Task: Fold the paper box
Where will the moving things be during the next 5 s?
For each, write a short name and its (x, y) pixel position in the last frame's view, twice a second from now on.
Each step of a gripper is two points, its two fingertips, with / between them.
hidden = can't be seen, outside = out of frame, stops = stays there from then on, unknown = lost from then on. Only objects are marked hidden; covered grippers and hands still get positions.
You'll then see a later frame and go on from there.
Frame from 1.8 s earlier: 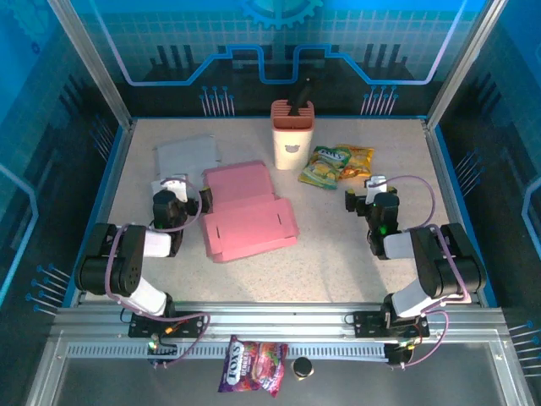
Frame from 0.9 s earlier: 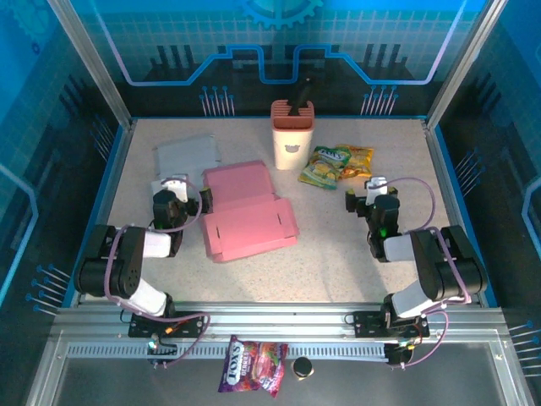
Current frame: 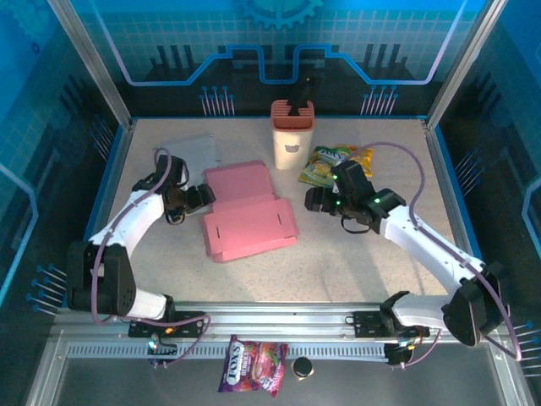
pink paper box: (247, 212) (247, 212) (256, 216) (261, 220) (266, 225) (271, 227) (276, 223) (279, 218) (281, 212) (283, 207) (287, 202)
robot's left gripper: (188, 212)/(210, 201) (201, 212)/(217, 210) (218, 222)/(232, 220) (231, 235)/(244, 232) (231, 240)/(242, 237) (242, 240)/(242, 240) (246, 234)/(246, 234) (252, 223)/(253, 223) (255, 219)/(255, 218) stops
robot's right gripper: (311, 200)/(335, 203) (289, 218)/(306, 221) (290, 221)/(306, 225) (314, 220)/(328, 226) (314, 227)/(327, 233) (316, 233)/(329, 240) (318, 241)/(332, 251) (313, 233)/(324, 250) (304, 227)/(309, 242) (309, 219)/(312, 228) (314, 217)/(314, 217)

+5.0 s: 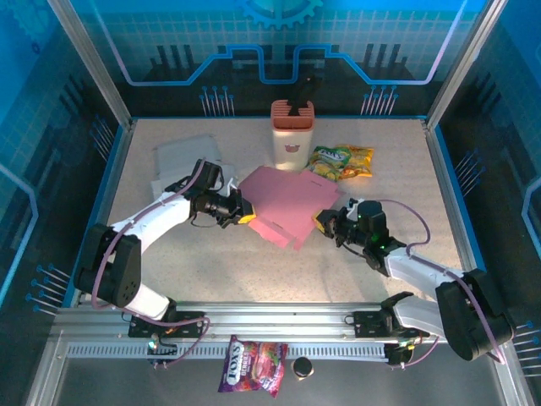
pink paper box: (287, 202) (311, 175) (320, 193) (324, 208) (323, 217) (322, 217) (321, 217) (325, 220) stops
robot's left gripper: (255, 217)/(256, 216) (232, 194)/(249, 185) (226, 180)/(243, 174) (237, 200)/(249, 198) (248, 222)/(259, 223) (264, 222)/(275, 227) (274, 223)/(284, 230) (276, 223)/(286, 230) (279, 228)/(288, 235) (283, 228)/(290, 235) (286, 226)/(292, 230)
robot's right gripper: (314, 217)/(314, 217) (319, 170)/(319, 170) (331, 160)/(331, 161) (315, 178)/(315, 179) (309, 185)/(309, 185) (307, 186)/(307, 186) (305, 186)/(305, 187) (310, 195)/(310, 195) stops

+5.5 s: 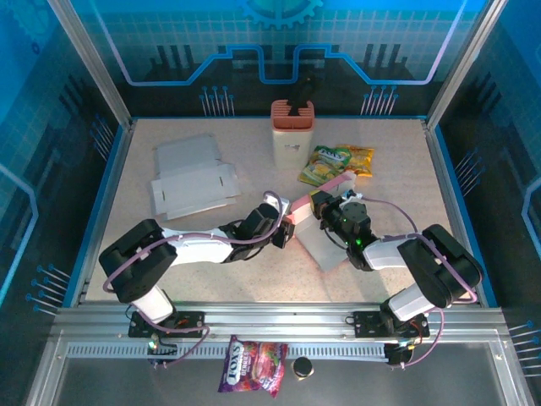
pink paper box: (328, 221) (329, 221) (330, 221) (330, 221) (333, 221) (333, 222) (331, 223) (317, 224) (294, 228) (288, 223) (287, 213)
robot's left gripper: (286, 224)/(292, 226) (285, 223)/(289, 224) (287, 223)/(293, 225) (288, 217)/(294, 218) (292, 215)/(293, 215) (293, 213)/(293, 213) (291, 212)/(292, 212) (279, 210)/(280, 210) (255, 211)/(256, 211) (252, 207)/(252, 207) (253, 200)/(253, 200)
robot's right gripper: (311, 193)/(311, 193) (311, 193)/(311, 193) (311, 192)/(311, 193) (313, 191)/(313, 191) (317, 190)/(317, 190) (318, 189)/(318, 189) (317, 189)/(316, 195) (345, 165)/(345, 182) (354, 180)/(360, 190) (342, 204)/(347, 208) (337, 201)/(343, 205)

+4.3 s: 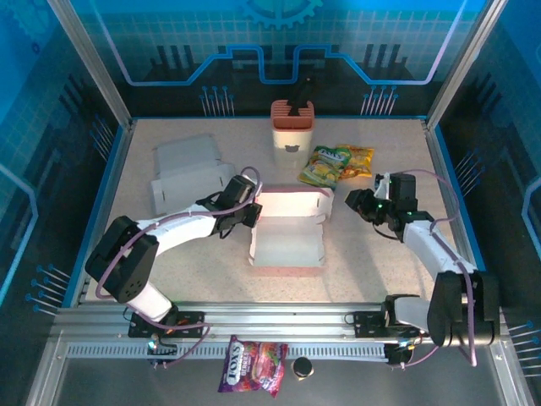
pink paper box: (288, 227) (288, 217) (287, 209) (285, 205) (285, 202) (285, 200) (286, 202) (287, 203) (289, 204) stops
robot's left gripper: (253, 209)/(253, 209) (253, 202)/(253, 202) (252, 196)/(252, 196) (251, 195)/(251, 195) (250, 195)/(250, 195) (250, 194)/(251, 195) (251, 195)/(251, 195) (252, 195)/(252, 195) stops
robot's right gripper: (346, 199)/(351, 203) (339, 204)/(345, 208) (335, 196)/(342, 199) (324, 186)/(331, 189) (318, 183)/(325, 184) (313, 182)/(321, 182) (313, 182)/(318, 182) (311, 186)/(317, 185) (316, 184)/(317, 184) stops

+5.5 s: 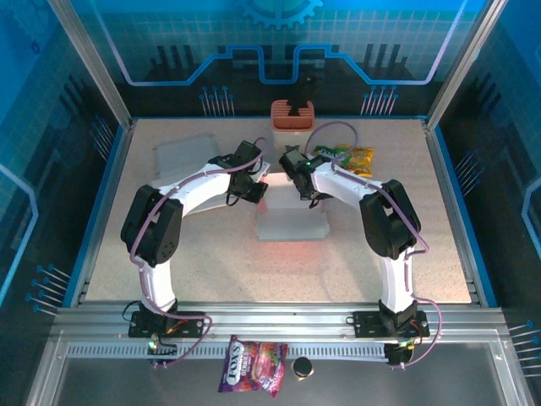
robot's left gripper: (258, 197)/(258, 197) (260, 196)/(262, 197) (260, 201)/(263, 201) (258, 201)/(258, 201) (254, 202)/(260, 202) (255, 195)/(261, 195) (256, 197)/(257, 197) (253, 198)/(254, 198) (251, 199)/(255, 199) (248, 200)/(254, 200) (253, 200)/(253, 200)

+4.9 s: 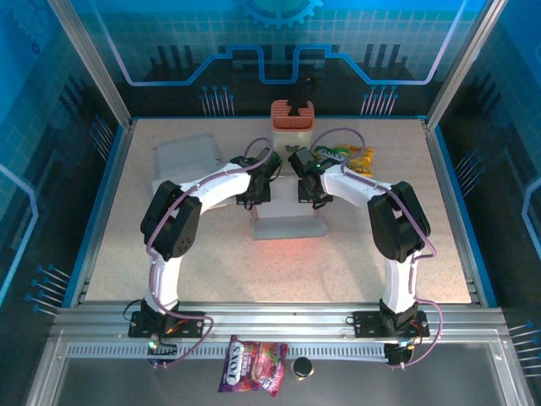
pink paper box: (288, 208) (287, 207) (286, 210) (285, 209) (292, 213) (301, 218) (307, 221) stops
robot's left gripper: (252, 200)/(253, 200) (250, 201)/(250, 201) (249, 199)/(259, 199) (244, 203)/(252, 203) (249, 201)/(257, 200) (253, 164)/(265, 160) (239, 188)/(249, 185) (260, 230)/(268, 228) (268, 226)/(275, 224) stops
robot's right gripper: (315, 197)/(315, 197) (313, 198)/(313, 198) (313, 198)/(314, 198) (313, 198)/(314, 198) (314, 199)/(315, 199) (323, 219)/(324, 219) (331, 255)/(331, 255) (321, 262)/(323, 266) (317, 221)/(326, 235) (283, 183)/(296, 186) (271, 199)/(280, 199)

